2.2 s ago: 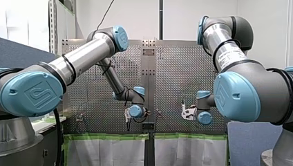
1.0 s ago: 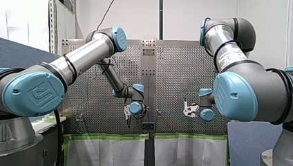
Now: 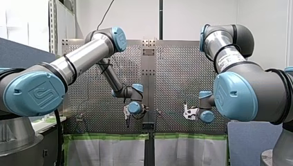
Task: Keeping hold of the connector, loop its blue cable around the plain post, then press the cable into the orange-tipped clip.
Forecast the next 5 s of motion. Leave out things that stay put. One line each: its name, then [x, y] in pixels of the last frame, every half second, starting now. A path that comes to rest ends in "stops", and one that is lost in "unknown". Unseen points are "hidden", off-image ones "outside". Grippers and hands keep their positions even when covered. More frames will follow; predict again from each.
robot's left gripper: [144, 110] [144, 110] [152, 109] [151, 117] [156, 117] [158, 114] [158, 114] [155, 116] [152, 117] [151, 118] [152, 121]

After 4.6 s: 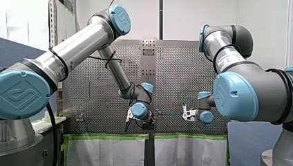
thin blue cable: [155, 113] [154, 113] [153, 111] [152, 109] [150, 106] [149, 103] [147, 101] stops
robot's left gripper: [151, 119] [151, 119] [146, 109] [140, 106] [134, 103] [130, 97] [130, 84] [131, 79] stops
robot's right gripper: [194, 113] [194, 113] [194, 113] [194, 113] [195, 104] [198, 91] [202, 87] [203, 89] stops

